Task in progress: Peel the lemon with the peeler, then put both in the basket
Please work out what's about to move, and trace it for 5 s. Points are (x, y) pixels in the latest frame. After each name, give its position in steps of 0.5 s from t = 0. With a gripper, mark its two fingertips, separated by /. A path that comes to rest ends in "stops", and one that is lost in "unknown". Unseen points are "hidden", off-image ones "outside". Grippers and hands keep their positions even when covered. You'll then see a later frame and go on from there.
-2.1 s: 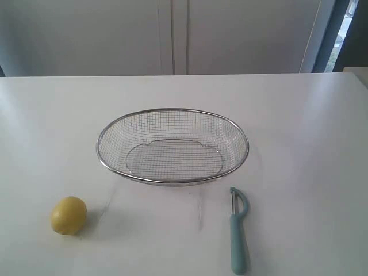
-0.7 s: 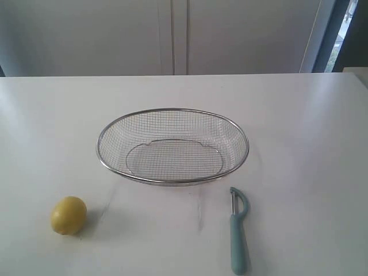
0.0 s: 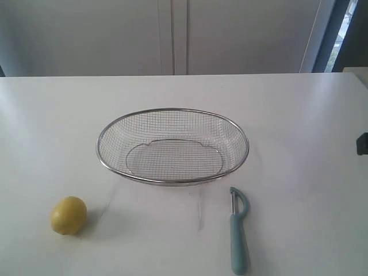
teal peeler: (239, 231) (239, 231) (239, 231) (239, 231) (239, 231) (239, 231) (239, 231) (239, 231) (240, 231) (243, 234) (253, 226)
robot's right gripper: outside (360, 195)/(360, 195) (320, 203)/(320, 203) (281, 208)/(281, 208) (259, 220)/(259, 220) (239, 229)/(239, 229) (225, 232)/(245, 233) (223, 238)/(247, 240) (228, 242)/(244, 243) (231, 244)/(247, 245) (247, 239)/(264, 238)

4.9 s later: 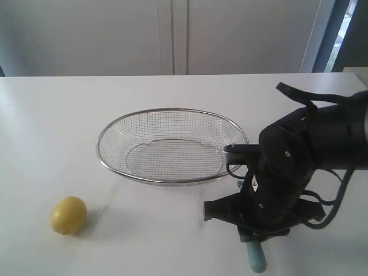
teal peeler: (250, 227) (263, 222) (269, 227) (270, 210) (268, 204) (266, 202) (264, 199) (262, 199) (260, 198) (259, 196) (258, 195)
robot's right gripper: (241, 238)/(258, 238) (253, 233)/(271, 233) (259, 238)/(277, 238) (259, 221)/(278, 222) (257, 216)/(276, 216) (255, 213)/(273, 214) (252, 210)/(271, 211) (250, 211)/(268, 212) (246, 205)/(264, 207) stops

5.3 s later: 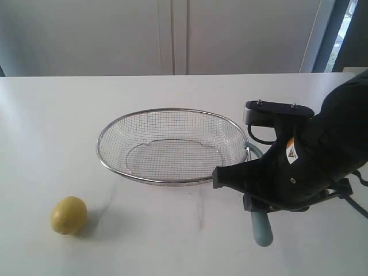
robot's left gripper: outside outside outside outside outside outside (37, 202)/(39, 202) (42, 196)/(60, 199) (30, 195)/(72, 201) (37, 203)/(80, 205) (47, 217)/(88, 217)

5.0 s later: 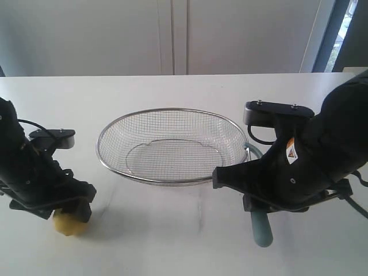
yellow lemon: (71, 217) (67, 216) (63, 215) (62, 216) (59, 220) (51, 205) (45, 182) (48, 156) (88, 133) (111, 132) (133, 132)
teal peeler: (258, 195) (258, 195) (257, 194) (257, 194) (256, 193) (256, 193) (256, 193) (256, 192) (255, 191) (256, 189) (257, 187)
robot's left gripper: (47, 217)/(88, 217) (49, 214)/(89, 214) (49, 219)/(88, 220) (50, 223)/(85, 224) (47, 228)/(82, 229) (41, 211)/(77, 213) (35, 188)/(72, 190) (30, 159)/(67, 165) (92, 128)/(118, 135) (137, 127)/(153, 138) (145, 133)/(158, 148)
robot's right gripper: (246, 205)/(264, 207) (246, 205)/(264, 207) (245, 204)/(263, 206) (245, 204)/(263, 206) (245, 203)/(262, 205) (245, 203)/(262, 205) (245, 203)/(262, 205) (244, 203)/(262, 204) (244, 202)/(261, 204) (242, 199)/(259, 201) (244, 197)/(262, 198)

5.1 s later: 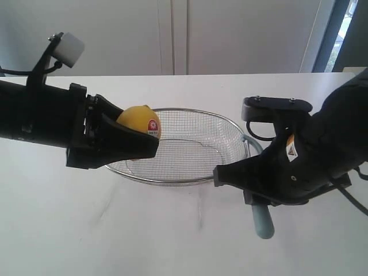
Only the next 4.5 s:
yellow lemon: (138, 132) (138, 132) (138, 132) (138, 131) (138, 131) (138, 131) (139, 129) (140, 125) (140, 122) (141, 120)
teal peeler: (257, 187) (255, 194) (246, 189) (232, 176) (218, 171) (206, 169) (193, 164) (190, 159) (186, 154) (187, 144)
robot's left gripper: (145, 133)/(158, 149) (145, 133)/(158, 149) (145, 133)/(158, 149) (145, 132)/(158, 149) (146, 130)/(157, 151) (148, 130)/(157, 153) (149, 124)/(159, 147) (151, 118)/(161, 141) stops
robot's right gripper: (246, 198)/(264, 198) (254, 204)/(271, 202) (238, 207)/(254, 205) (226, 189)/(239, 188) (211, 182)/(223, 182) (197, 187)/(207, 188) (183, 182)/(193, 183) (179, 181)/(189, 181) (176, 178)/(186, 180) (177, 159)/(187, 160)

